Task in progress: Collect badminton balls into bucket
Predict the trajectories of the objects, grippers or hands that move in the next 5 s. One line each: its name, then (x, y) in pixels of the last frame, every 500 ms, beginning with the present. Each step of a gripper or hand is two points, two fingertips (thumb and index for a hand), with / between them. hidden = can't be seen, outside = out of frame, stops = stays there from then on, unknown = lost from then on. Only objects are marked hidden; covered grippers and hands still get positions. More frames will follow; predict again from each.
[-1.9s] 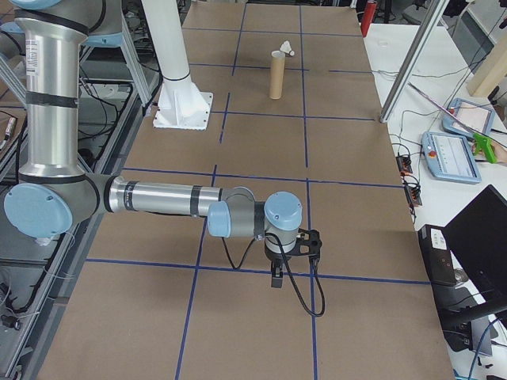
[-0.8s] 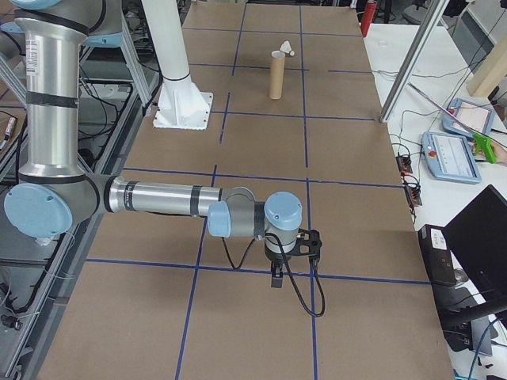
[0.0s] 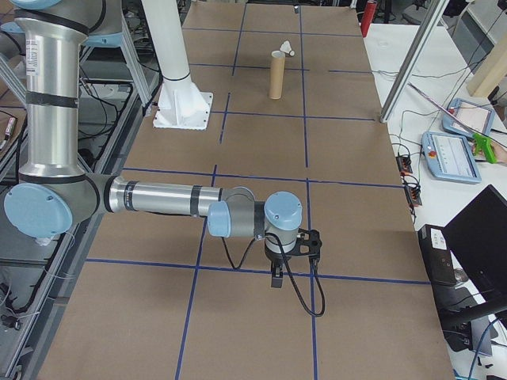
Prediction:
white shuttlecock: (287, 49) (287, 49) (287, 49) (287, 49) (287, 49) (287, 49) (287, 49) (284, 46) (282, 40) (285, 29) (286, 22)
right gripper (background): (295, 13)/(298, 12) (290, 25)/(294, 25) (286, 35)/(291, 35) (285, 40)/(291, 39) (286, 43)/(291, 42) (287, 45)/(291, 44) (288, 47)/(292, 47) (285, 46)/(287, 44) (284, 41)/(285, 38) (287, 29)/(288, 26) (287, 23)/(288, 20)

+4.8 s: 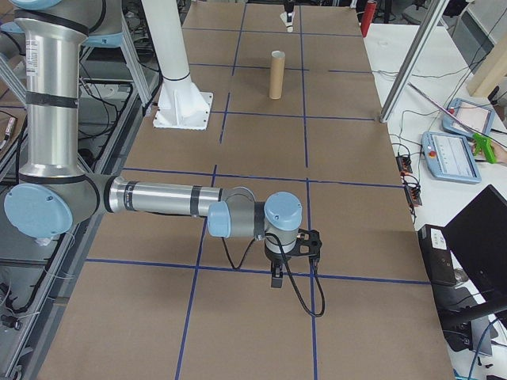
white shuttlecock: (287, 21) (284, 24) (280, 27) (279, 33) (278, 41) (278, 49) (278, 52) stops
right gripper (background): (288, 22)/(289, 19) (285, 26)/(285, 22) (281, 29)/(281, 25) (279, 34)/(279, 30) (278, 41)/(278, 37) (277, 47)/(278, 44) (282, 46)/(283, 43) (288, 44)/(289, 40) (294, 41)/(295, 37) outside outside

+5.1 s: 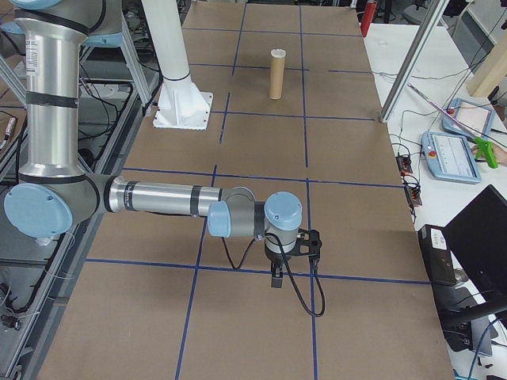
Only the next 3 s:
human hand: (483, 154)/(474, 150) (485, 150)/(475, 147) (486, 147)/(477, 144) (489, 145)/(480, 142) (491, 144)/(482, 141) stops

